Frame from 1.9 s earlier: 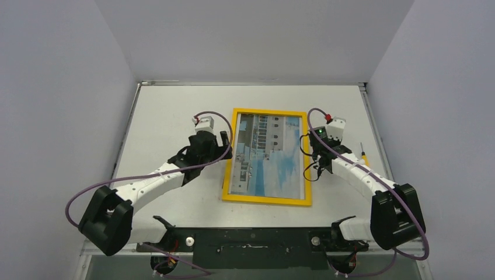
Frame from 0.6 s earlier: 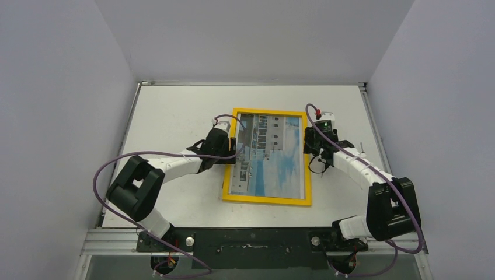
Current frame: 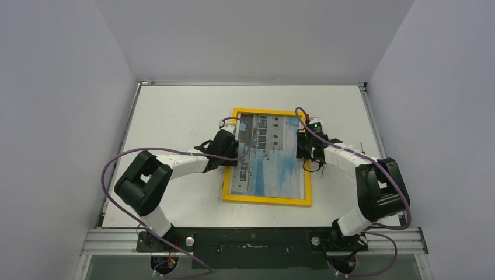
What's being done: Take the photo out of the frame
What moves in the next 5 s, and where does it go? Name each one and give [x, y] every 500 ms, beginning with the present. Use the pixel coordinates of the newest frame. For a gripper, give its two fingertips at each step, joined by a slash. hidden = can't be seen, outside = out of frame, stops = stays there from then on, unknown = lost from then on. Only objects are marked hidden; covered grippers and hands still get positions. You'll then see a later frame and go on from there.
yellow picture frame: [268, 156] [268, 156] [265, 152] [250, 152] [238, 158] stops
robot's left gripper: [226, 159]/[235, 160] [227, 158]/[232, 159] [224, 156]/[229, 156] [207, 154]/[214, 154] [193, 155]/[208, 152] [202, 151]/[217, 150] [220, 161]/[234, 161] [229, 160]/[242, 161] [229, 161]/[241, 162] [210, 153]/[222, 152] [201, 153]/[214, 152]
robot's right gripper: [300, 154]/[309, 155] [304, 153]/[309, 154] [303, 150]/[307, 151] [288, 150]/[292, 151] [272, 154]/[277, 154] [277, 142]/[295, 145] [289, 138]/[307, 144] [286, 129]/[301, 136] [288, 132]/[306, 138] [277, 145]/[293, 146] [270, 151]/[282, 150]

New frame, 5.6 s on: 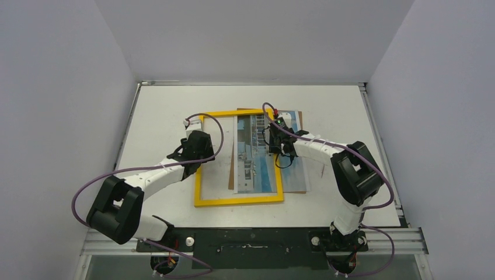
yellow picture frame: [238, 157] [235, 153] [233, 152] [231, 150] [231, 150] [231, 150] [231, 150] stops
robot's left gripper: [197, 154]/[210, 152] [197, 153]/[209, 151] [197, 153]/[210, 151] [205, 152]/[218, 151] [224, 154]/[236, 156] [239, 163]/[250, 167] [240, 163]/[250, 167] [242, 164]/[252, 168] [245, 166]/[255, 170] stops
robot's right gripper: [272, 149]/[277, 149] [271, 147]/[276, 148] [266, 144]/[271, 145] [262, 142]/[276, 143] [290, 152]/[310, 158] [293, 165]/[311, 172] [291, 164]/[307, 172] [290, 162]/[305, 170] stops

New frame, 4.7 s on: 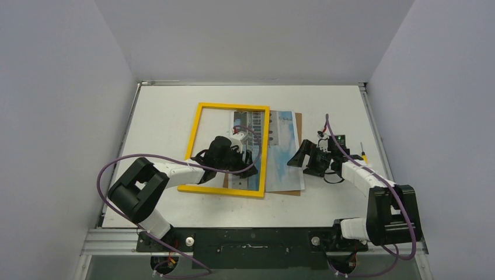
robot's right gripper: [288, 164]/[303, 171] [286, 161]/[299, 168] [285, 160]/[297, 167] [283, 165]/[295, 172] [283, 163]/[296, 170] [284, 166]/[298, 173] [285, 172]/[296, 178] [284, 172]/[294, 178] stops

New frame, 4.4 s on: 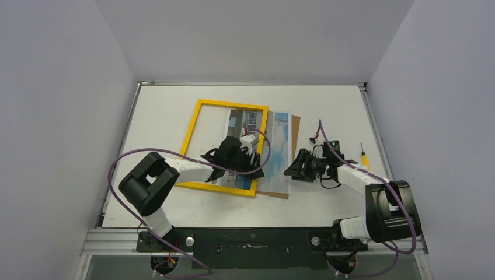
robot's left gripper: [255, 170]/[264, 175] [255, 170]/[264, 175] [255, 170]/[263, 175] [255, 170]/[264, 174] [256, 169]/[265, 174] [258, 171]/[261, 173] [257, 171]/[260, 173] [253, 171]/[257, 173] [252, 171]/[256, 173] [243, 166]/[257, 172] [207, 152]/[226, 151]
robot's right gripper: [285, 173]/[291, 176] [285, 175]/[291, 178] [284, 176]/[291, 179] [281, 176]/[287, 179] [278, 176]/[284, 179] [280, 175]/[288, 178] [278, 180]/[285, 183] [276, 178]/[280, 182] [275, 176]/[282, 182] [276, 181]/[286, 185] [276, 177]/[286, 181]

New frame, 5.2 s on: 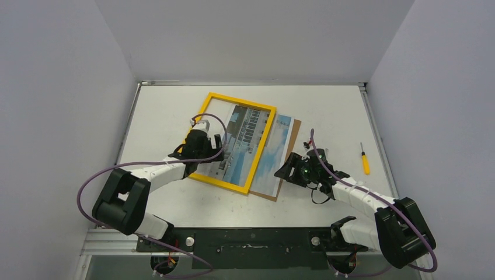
robot's left gripper: [204, 154]/[223, 153] [203, 157]/[221, 156] [209, 153]/[223, 152] [218, 150]/[232, 149] [205, 150]/[221, 148] [198, 150]/[217, 149] [219, 150]/[235, 150] [212, 150]/[223, 149] [203, 150]/[217, 149] [239, 143]/[261, 150] [256, 151]/[277, 161]
robot's right gripper: [275, 175]/[286, 179] [275, 168]/[285, 171] [282, 157]/[283, 157] [283, 150]/[284, 151] [289, 150]/[290, 150] [289, 149]/[290, 149] [288, 149]/[289, 150] [288, 149]/[289, 149] [289, 150]/[290, 151] [290, 151]/[295, 154] [291, 151]/[295, 154]

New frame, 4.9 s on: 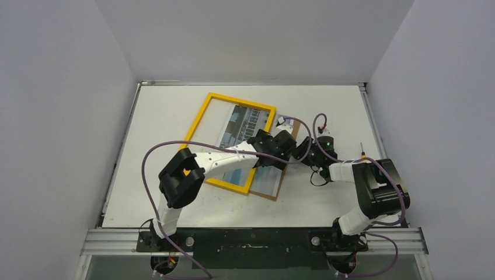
robot's left gripper: [257, 150]/[278, 160] [257, 155]/[277, 165] [258, 160]/[278, 170] [260, 161]/[280, 172] [263, 165]/[282, 177] [261, 164]/[280, 176] [260, 165]/[279, 176] [254, 165]/[273, 175] [251, 167]/[271, 175] stops
robot's right gripper: [291, 152]/[295, 154] [290, 149]/[293, 152] [288, 148]/[293, 152] [289, 148]/[293, 152] [289, 148]/[293, 151] [289, 148]/[293, 151] [289, 148]/[293, 151] [289, 148]/[293, 151] [284, 152]/[285, 153] stops

